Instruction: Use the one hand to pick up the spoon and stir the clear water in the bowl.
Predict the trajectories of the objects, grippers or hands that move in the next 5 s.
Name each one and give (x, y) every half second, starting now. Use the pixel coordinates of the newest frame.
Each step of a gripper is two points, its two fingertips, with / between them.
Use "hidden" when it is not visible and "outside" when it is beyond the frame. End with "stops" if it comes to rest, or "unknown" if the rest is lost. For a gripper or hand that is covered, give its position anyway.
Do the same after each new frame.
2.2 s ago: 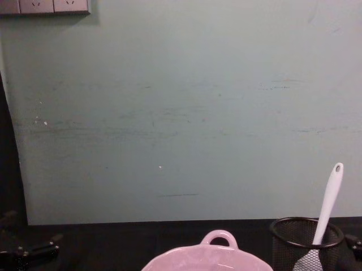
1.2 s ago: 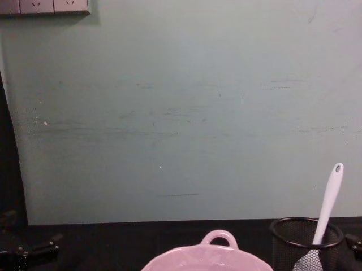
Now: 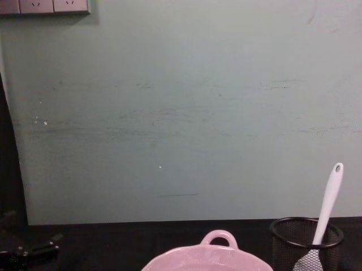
white silicone spatula: (320, 228) (320, 228) (320, 228) (320, 228) (320, 228) (320, 228) (321, 218) (313, 157) (263, 127) (225, 169) (207, 220)
robot's right gripper: outside outside (344, 175)/outside (317, 177)/(346, 197) (316, 177)/(342, 195) (323, 182)/(336, 191) (331, 184)/(335, 186) (329, 110)/(333, 110) (266, 60)/(270, 61) (225, 136)/(229, 134) (206, 187)/(210, 184)

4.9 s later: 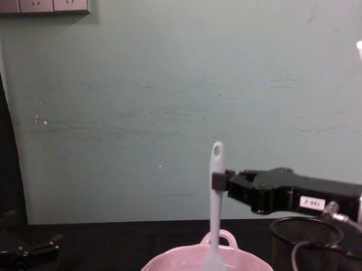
white silicone spatula: (215, 219) (188, 222) (215, 211) (224, 222) (225, 216) (226, 210) (211, 223) (185, 218) (221, 207) (213, 217) (196, 217)
robot's right gripper: (216, 180)/(220, 177) (184, 182)/(188, 180) (217, 168)/(221, 166) (212, 191)/(216, 188) (174, 181)/(179, 179) (212, 161)/(217, 159) (208, 190)/(213, 188) (178, 176)/(183, 174) (221, 165)/(226, 163) (210, 188)/(215, 185) (186, 175)/(191, 173)

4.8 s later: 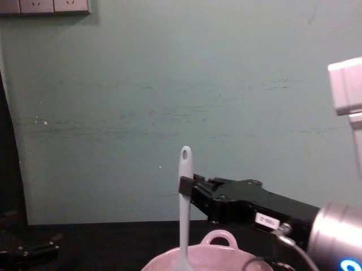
white silicone spatula: (184, 222) (213, 208) (201, 223) (184, 231) (197, 208) (228, 209) (200, 229) (180, 213) (220, 204) (213, 220) (190, 217)
robot's right gripper: (183, 182)/(188, 180) (207, 169)/(212, 167) (226, 186)/(231, 184) (177, 191)/(182, 189) (191, 167)/(196, 165) (224, 169)/(229, 167) (195, 187)/(201, 185) (177, 172)/(182, 170) (215, 165)/(219, 163) (210, 179)/(215, 177) (169, 182)/(175, 180)

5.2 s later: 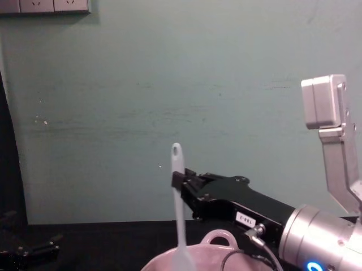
white silicone spatula: (180, 216) (225, 204) (210, 231) (200, 216) (221, 204) (256, 154) (313, 142) (312, 169) (311, 196) (310, 218) (310, 221)
robot's right gripper: (176, 177)/(182, 175) (218, 163)/(223, 161) (204, 191)/(209, 189) (186, 179)/(191, 177) (216, 164)/(221, 162) (258, 102)/(262, 103) (321, 95)/(325, 96) (319, 143)/(323, 144) (315, 166)/(319, 168) (315, 174)/(319, 176) (311, 173)/(320, 177)

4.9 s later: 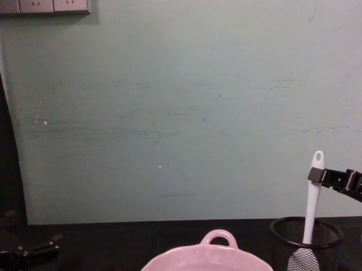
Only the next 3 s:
robot's right gripper: (313, 173)/(319, 177) (305, 170)/(323, 179) (300, 176)/(330, 178) (316, 183)/(351, 167) outside outside outside

